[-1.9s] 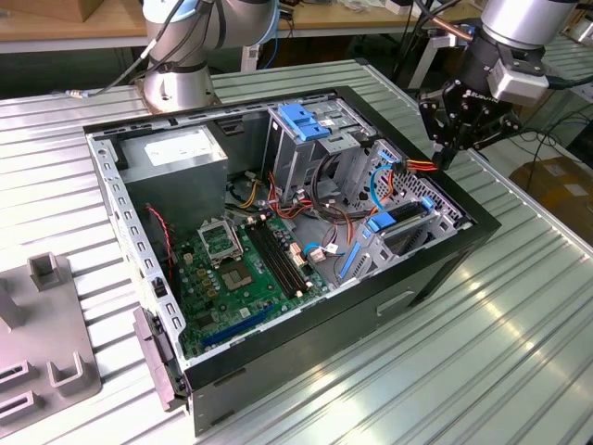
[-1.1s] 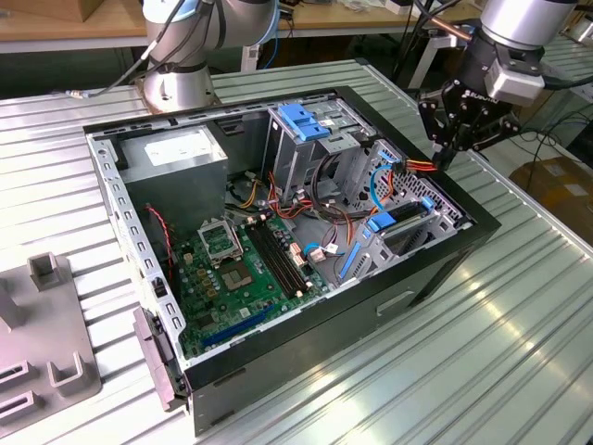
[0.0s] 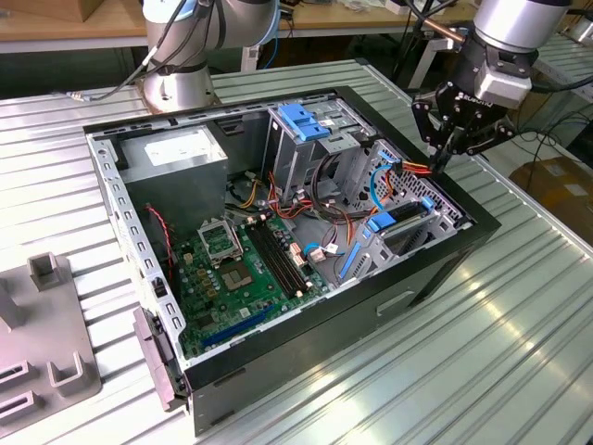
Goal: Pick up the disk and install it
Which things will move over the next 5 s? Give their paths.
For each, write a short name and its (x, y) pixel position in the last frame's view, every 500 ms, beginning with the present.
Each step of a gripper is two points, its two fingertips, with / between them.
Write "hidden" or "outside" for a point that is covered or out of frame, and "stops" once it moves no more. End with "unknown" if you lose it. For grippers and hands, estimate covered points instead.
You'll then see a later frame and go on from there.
black SATA power connector with coloured wires: (433, 172) (432, 172) (430, 174) (428, 175) (427, 177) (427, 177) (426, 177) (426, 177) (425, 178) (421, 180) (416, 182)
gripper: (433, 165)/(437, 166) (433, 166)/(437, 168) (433, 167)/(437, 169) (429, 169)/(434, 171) (429, 170)/(434, 172) (429, 171)/(433, 173) (429, 171)/(433, 173) (428, 171)/(433, 174) (428, 172)/(432, 174) (423, 175)/(427, 178) (421, 175)/(424, 178)

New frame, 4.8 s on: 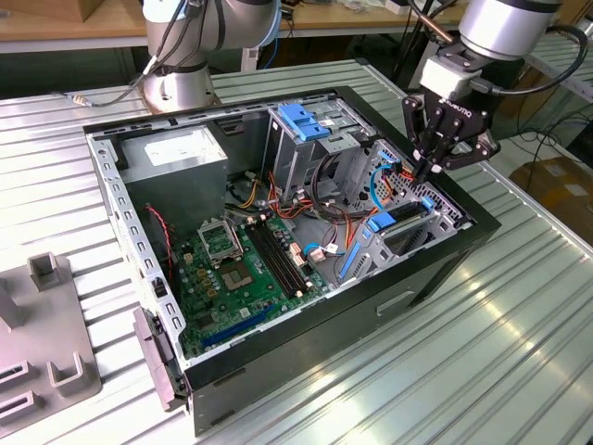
black SATA power connector with coloured wires: (417, 182) (416, 183) (415, 184) (414, 184) (412, 186) (411, 190) (412, 195) (413, 199) stops
gripper: (421, 175)/(425, 178) (420, 176)/(424, 179) (420, 176)/(423, 180) (419, 176)/(423, 180) (417, 178)/(421, 181) (418, 183)/(422, 186) (417, 187)/(421, 190) (418, 191)/(422, 194) stops

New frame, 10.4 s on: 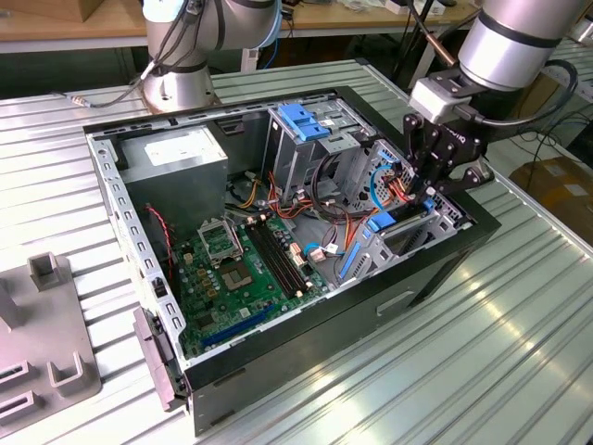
gripper: (415, 191)/(422, 199) (418, 193)/(420, 195) (419, 194)/(419, 194) (419, 194)/(419, 194) (419, 194)/(419, 194) (418, 195)/(418, 195) (417, 194)/(417, 194) (419, 190)/(419, 190) (423, 183)/(423, 183) (421, 179)/(421, 179) (425, 167)/(425, 167)

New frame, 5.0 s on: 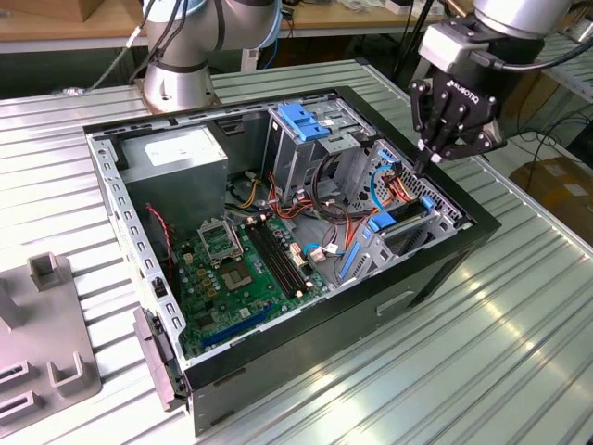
gripper: (425, 167)/(425, 167) (429, 149)/(429, 149) (419, 140)/(419, 140) (409, 130)/(409, 131) (414, 135)/(414, 135) (420, 142)/(421, 142) (421, 143)/(421, 143) (417, 147)/(417, 147) (405, 151)/(410, 155) (397, 152)/(406, 157) (393, 153)/(405, 160)

